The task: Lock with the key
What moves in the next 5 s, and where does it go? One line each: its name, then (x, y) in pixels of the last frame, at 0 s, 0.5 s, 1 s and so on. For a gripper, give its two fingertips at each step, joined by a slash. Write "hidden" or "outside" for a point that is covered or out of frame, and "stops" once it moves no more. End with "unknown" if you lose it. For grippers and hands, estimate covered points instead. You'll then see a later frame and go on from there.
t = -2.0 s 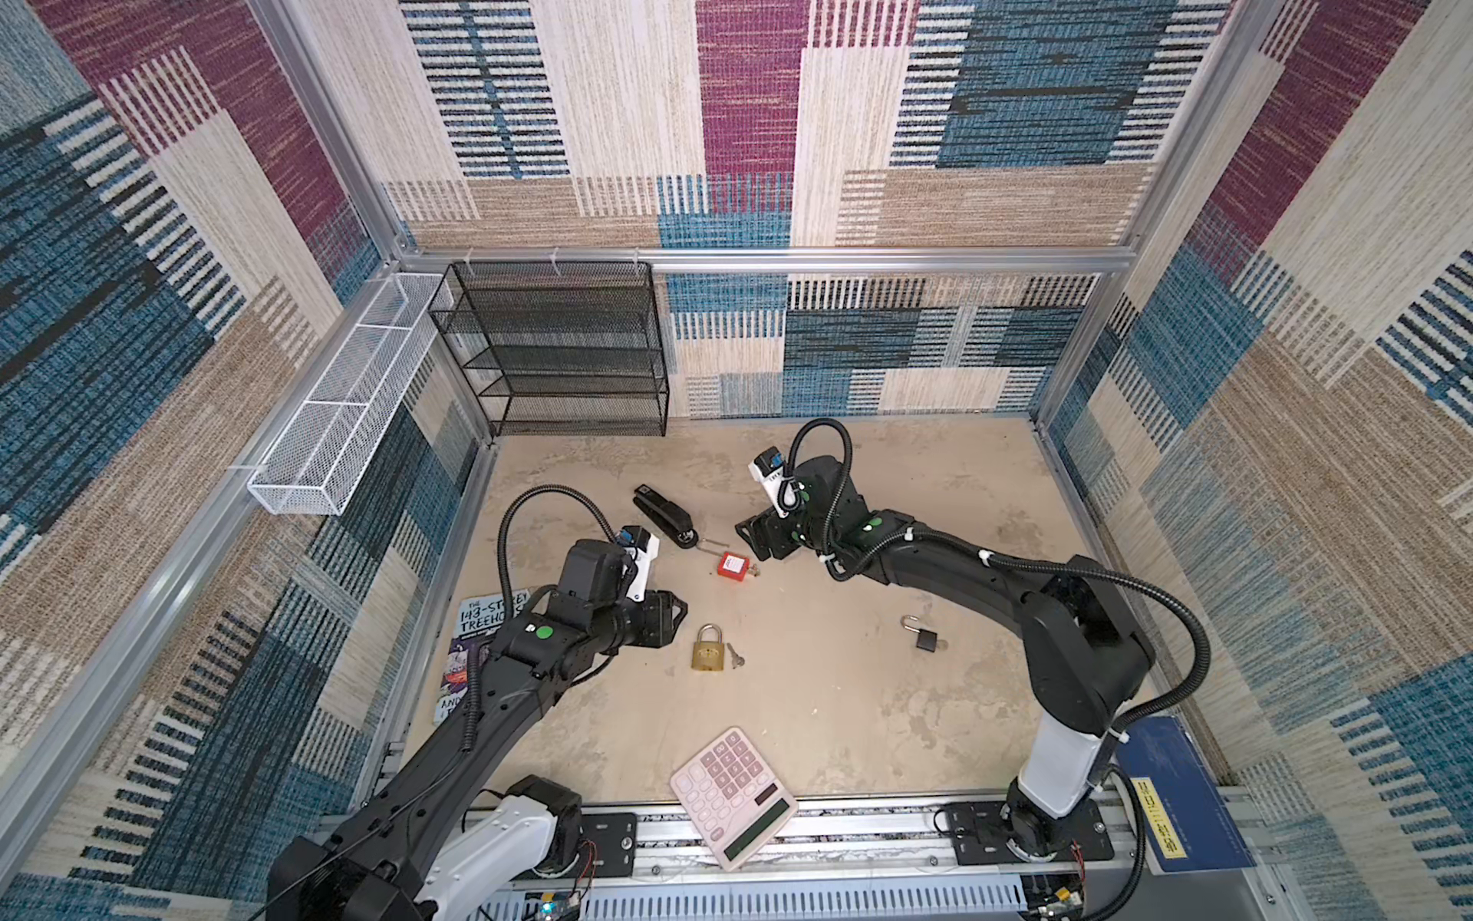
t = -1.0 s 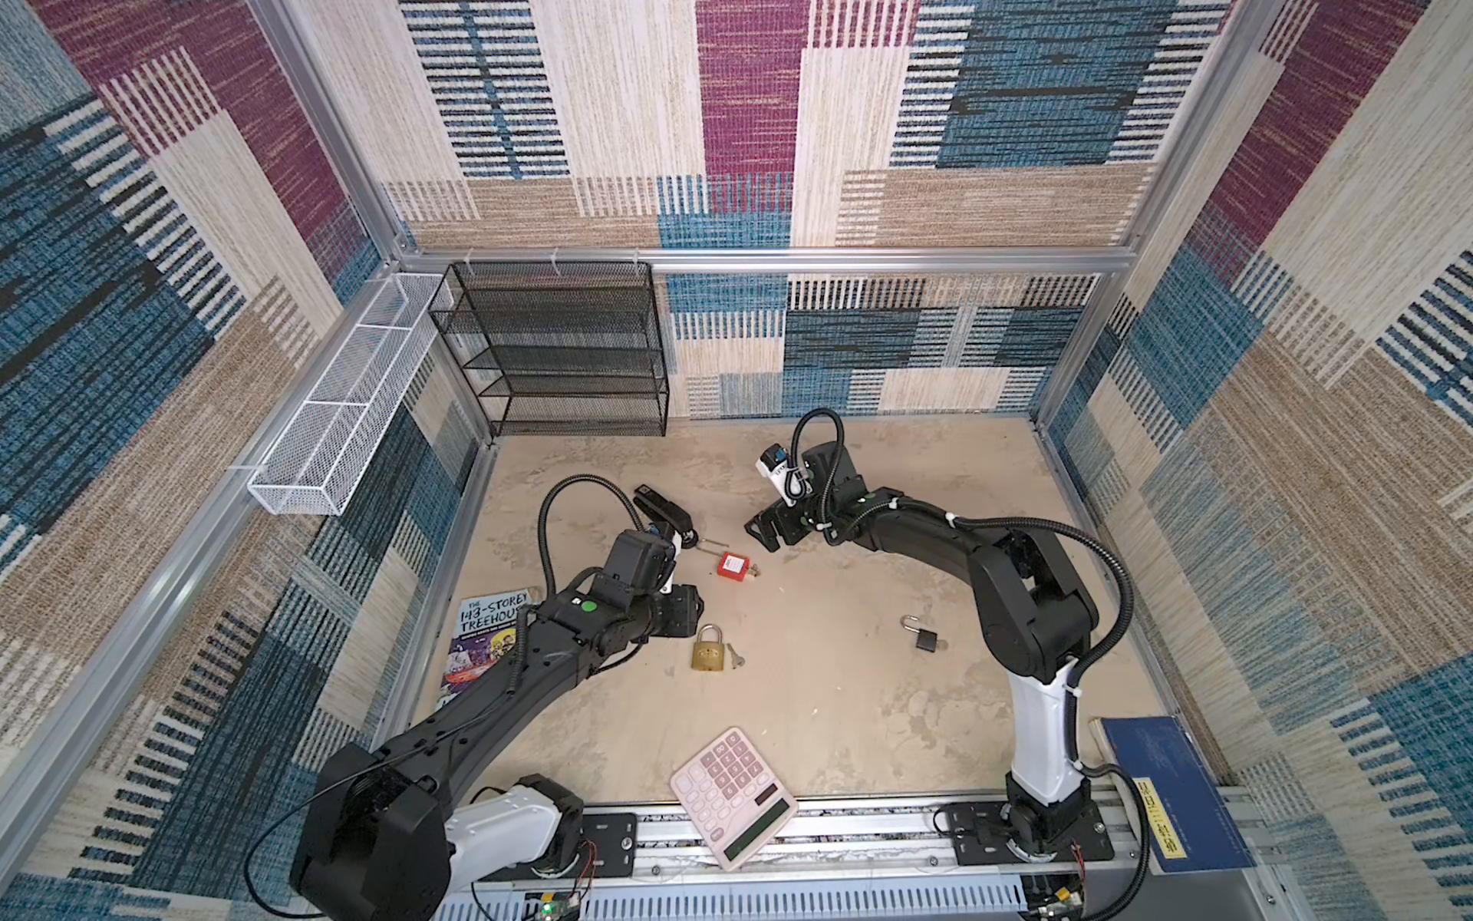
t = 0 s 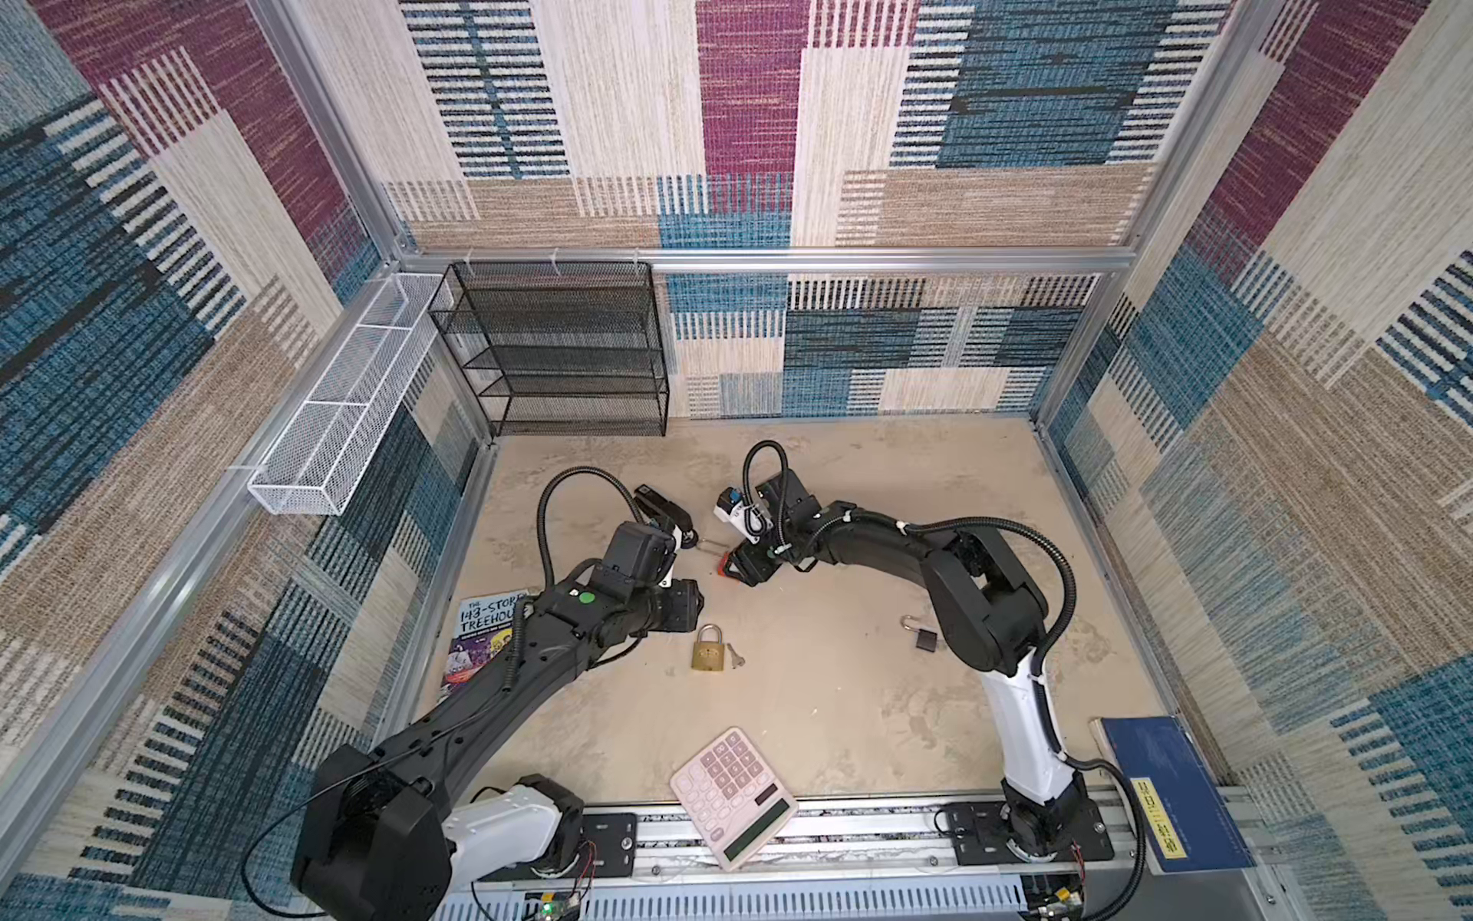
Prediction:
red padlock: (723, 562) (720, 564) (723, 560) (726, 551) (724, 540) (713, 547) (709, 541) (707, 548) (702, 546) (694, 536) (687, 484)
small silver key: hidden hidden hidden hidden hidden hidden hidden hidden hidden (723, 550) (724, 501)
robot's left gripper: (673, 602)/(702, 602) (669, 607)/(698, 606) (662, 611)/(692, 606) (664, 612)/(692, 606) (680, 603)/(706, 595) (686, 579)/(710, 569) (695, 568)/(717, 557) (694, 561)/(715, 550) (704, 549)/(714, 544) (702, 540)/(707, 537) (688, 485)/(692, 483)
robot's right gripper: (725, 571)/(746, 550) (725, 580)/(740, 562) (728, 575)/(740, 561) (732, 567)/(745, 553) (728, 555)/(741, 540) (717, 561)/(729, 545) (714, 563)/(725, 545) (715, 571)/(725, 552) (709, 567)/(718, 548) (704, 568)/(722, 528) (735, 503)/(743, 477)

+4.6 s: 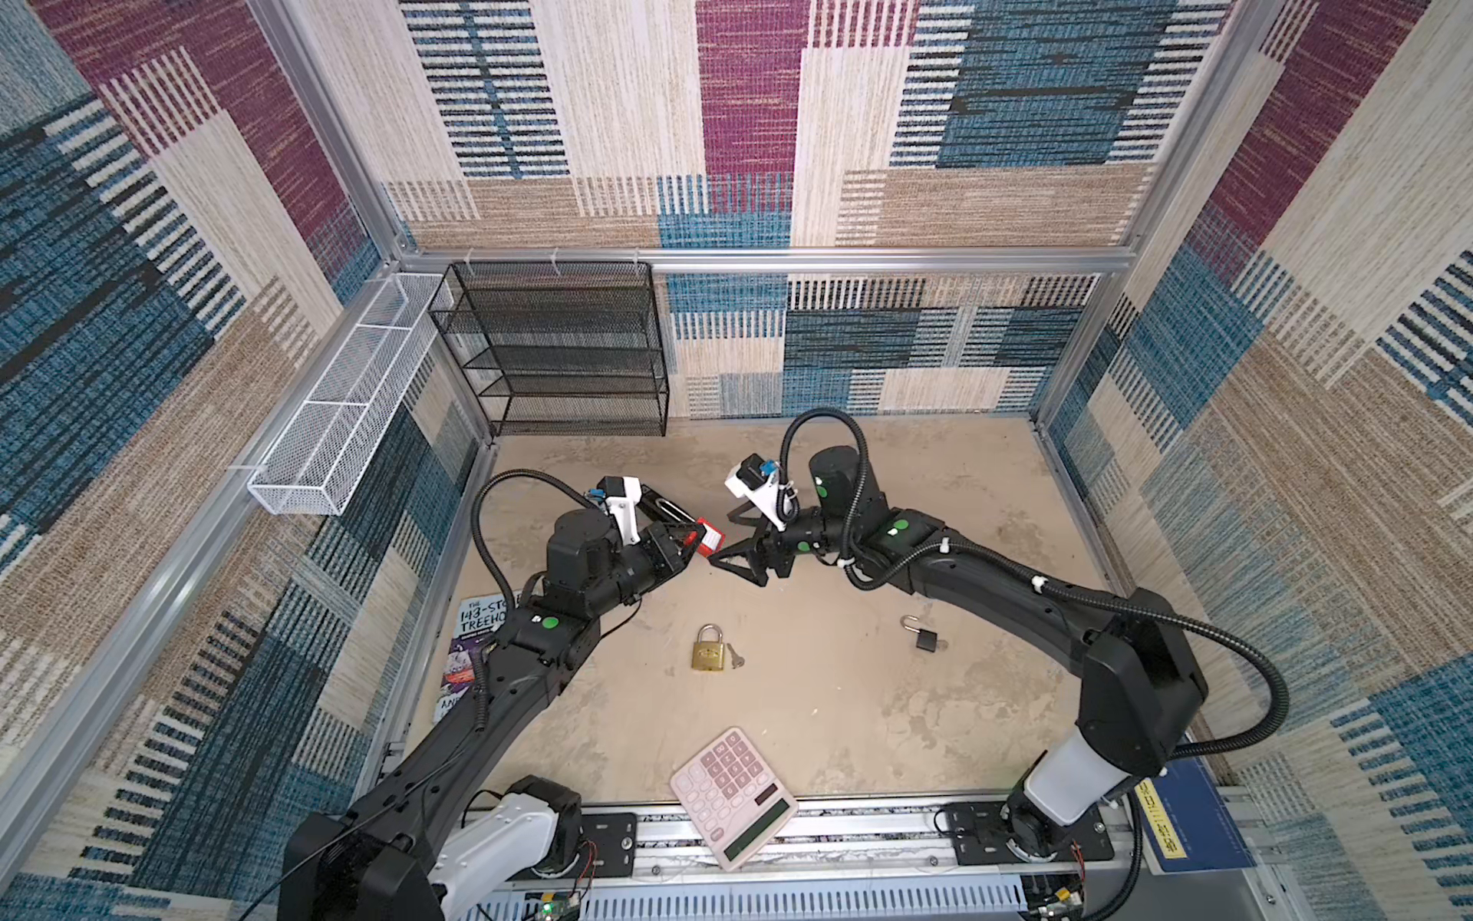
red padlock: (693, 534) (686, 472) (679, 441) (675, 437) (672, 440) (670, 442) (677, 444) stops
small silver key: (723, 550) (724, 488) (721, 453) stops
robot's left gripper: (697, 532)/(702, 528) (686, 471)/(689, 470) (680, 433)/(683, 434) (676, 436)/(678, 437) (674, 439)/(676, 440) (673, 439)/(675, 440) (652, 446)/(659, 448) (628, 435)/(634, 436) (633, 427)/(634, 428) (633, 428)/(633, 428) (637, 417)/(637, 417)
robot's right gripper: (712, 557)/(730, 517) (733, 493)/(739, 472) (727, 464)/(721, 453) (704, 449)/(699, 441) (694, 449)/(691, 444) (692, 449)/(690, 447) (698, 452)/(696, 449) (704, 450)/(702, 447) (702, 451)/(700, 448) stops

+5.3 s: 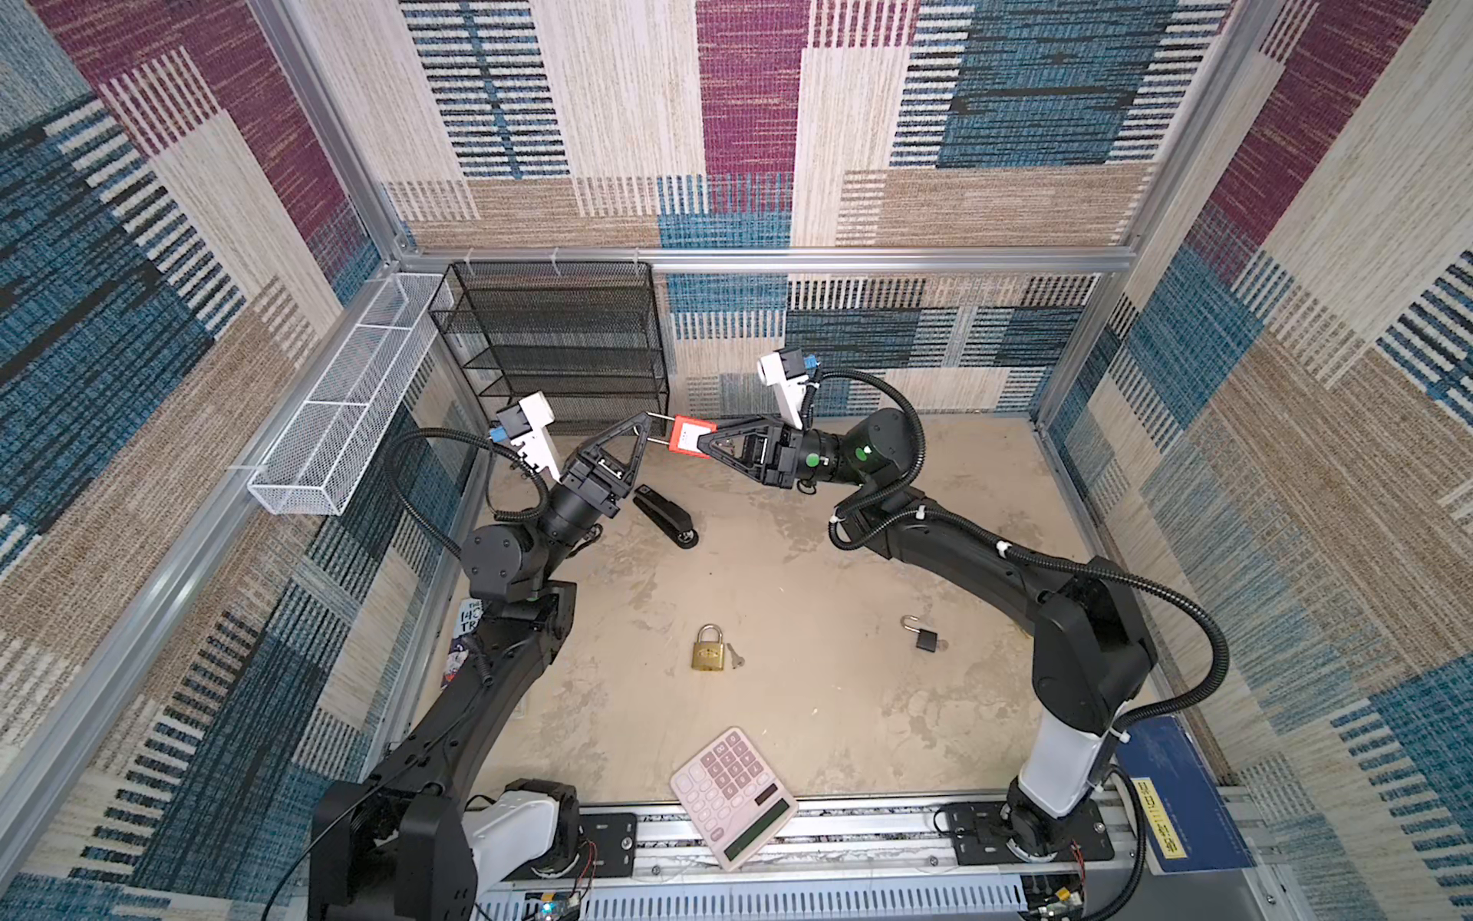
robot's left gripper: (651, 418)/(651, 418) (654, 425)/(654, 427) (667, 439)/(669, 445) (670, 441)/(671, 444) (667, 442)/(668, 444) (667, 439)/(668, 440) (667, 438)/(667, 440) (667, 439)/(668, 440) (667, 439)/(668, 440) (668, 442)/(668, 443) (653, 432)/(653, 433)
robot's right gripper: (698, 443)/(695, 439) (697, 445)/(694, 442) (697, 447)/(694, 443) (685, 455)/(683, 452) (685, 459)/(680, 449) (715, 447)/(711, 437) (706, 446)/(704, 440) (702, 452)/(699, 445) (699, 456)/(698, 454) (707, 460)/(707, 459) (726, 456)/(725, 455)

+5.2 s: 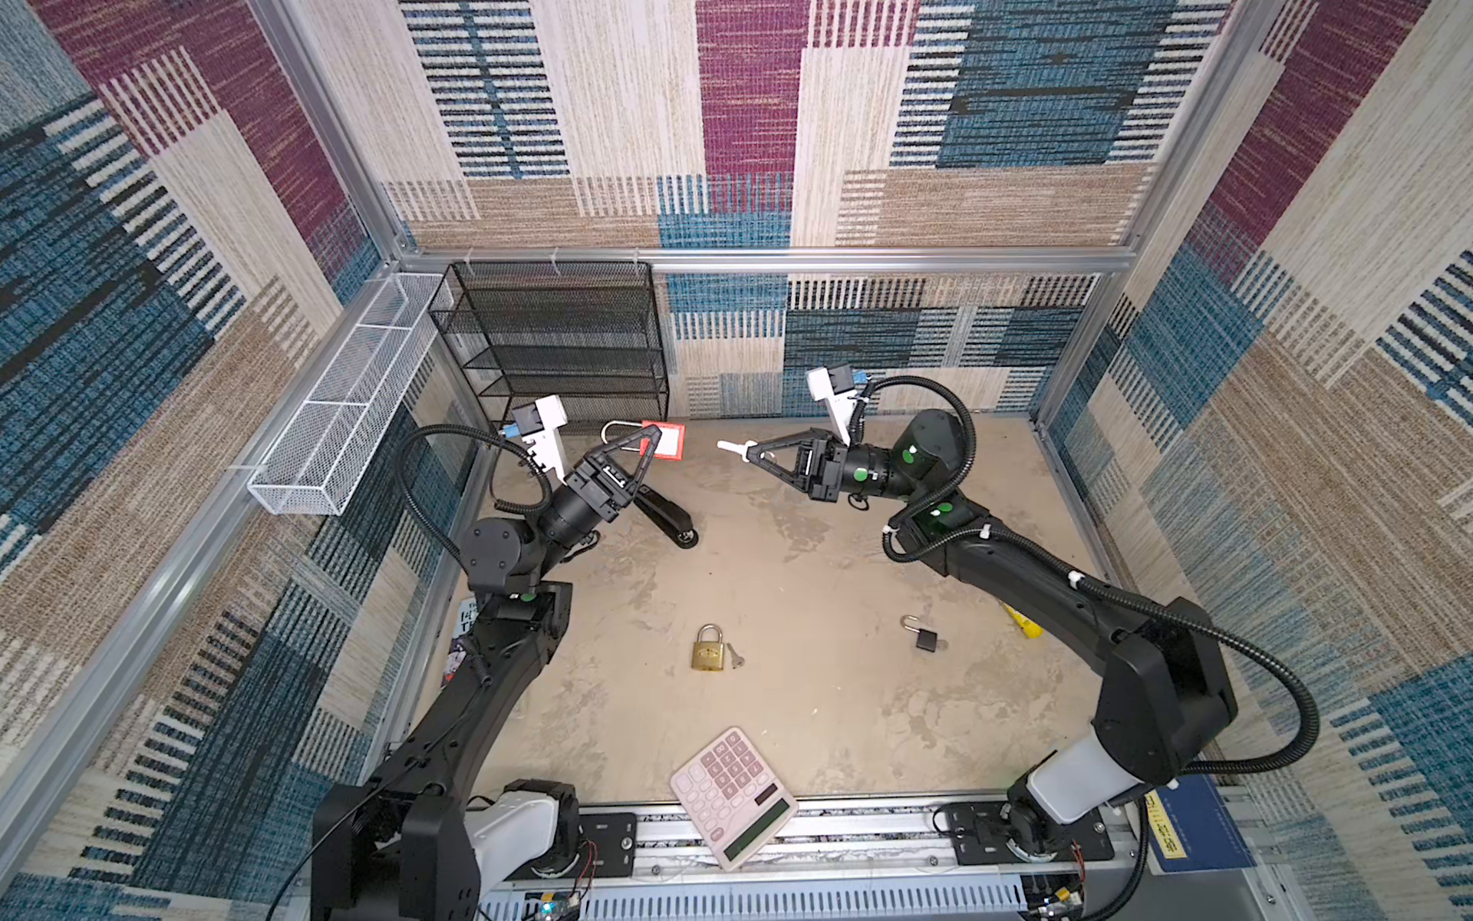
red padlock: (651, 437) (715, 514) (757, 610) (761, 639) (766, 645) stops
small silver key: (736, 447) (800, 427) (819, 419) (826, 420) (824, 421) (824, 421) (824, 421) (841, 415) (855, 416) (856, 417) (856, 431)
robot's left gripper: (656, 429)/(657, 430) (730, 518)/(735, 519) (765, 608)/(772, 610) (766, 641)/(773, 643) (774, 645)/(781, 646) (771, 647)/(781, 649) (759, 638)/(778, 644) (762, 609)/(792, 621) (768, 612)/(799, 627) (756, 610)/(786, 627) (749, 598)/(781, 613)
robot's right gripper: (749, 451)/(749, 450) (812, 430)/(812, 429) (829, 424)/(829, 423) (836, 424)/(837, 424) (836, 427)/(836, 427) (835, 428)/(835, 428) (835, 428)/(836, 428) (843, 424)/(843, 423) (866, 421)/(866, 421) (866, 422)/(867, 422) (866, 433)/(866, 433)

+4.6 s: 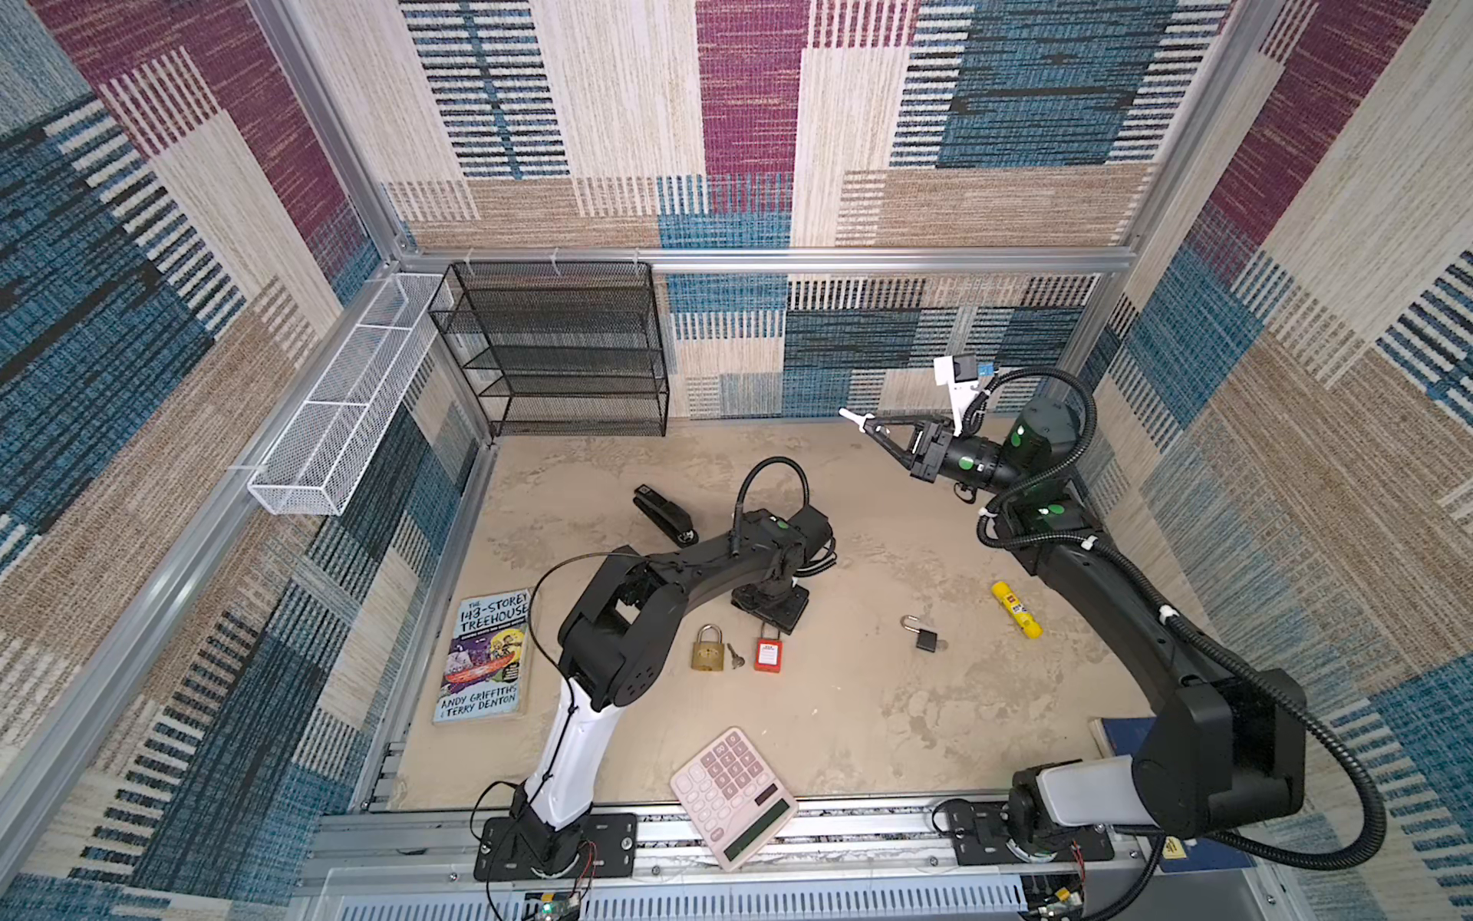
small silver key: (856, 417) (856, 435) (817, 500) hidden hidden hidden hidden hidden hidden hidden hidden
robot's left gripper: (755, 611)/(785, 627) (746, 587)/(779, 601) (697, 581)/(733, 580) (685, 623)/(716, 613) (687, 638)/(715, 627) stops
robot's right gripper: (866, 422)/(866, 422) (866, 440)/(866, 440) (818, 517)/(821, 515) (795, 591)/(798, 589) (805, 633)/(808, 631) (806, 645)/(809, 643) (806, 643)/(808, 641) (805, 644)/(808, 643) (799, 655)/(808, 650) (787, 662)/(802, 653) (810, 643)/(827, 636)

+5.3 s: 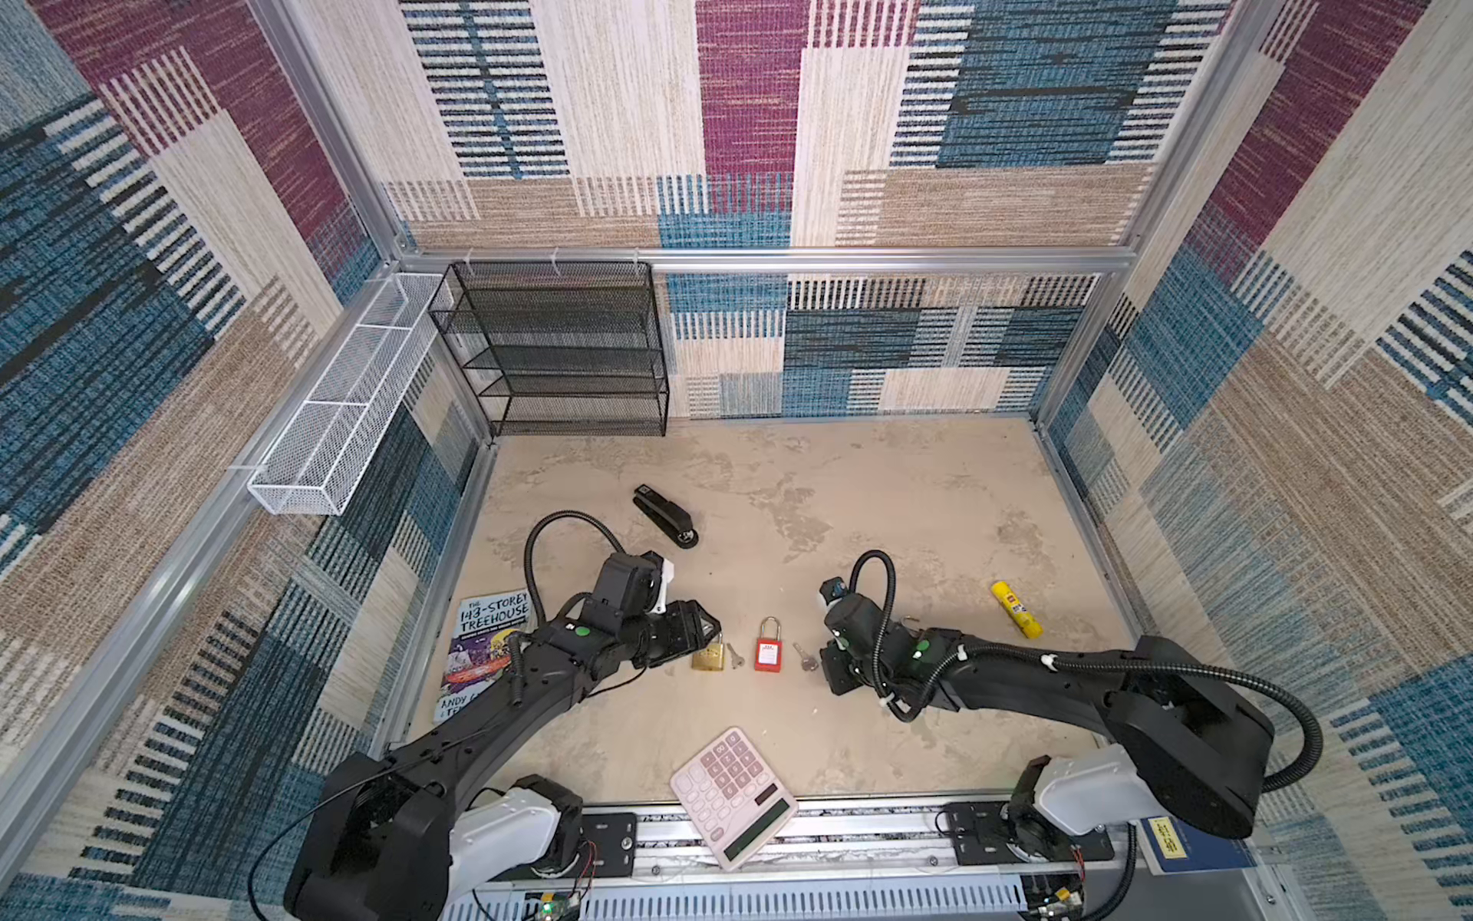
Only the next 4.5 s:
robot's right gripper: (827, 656)/(833, 653) (813, 667)/(817, 665) (805, 671)/(809, 669) (824, 637)/(836, 634) (888, 602)/(928, 607) (884, 612)/(928, 619) (885, 626)/(927, 636) (884, 636)/(922, 644) (862, 633)/(901, 634) (874, 648)/(910, 650)

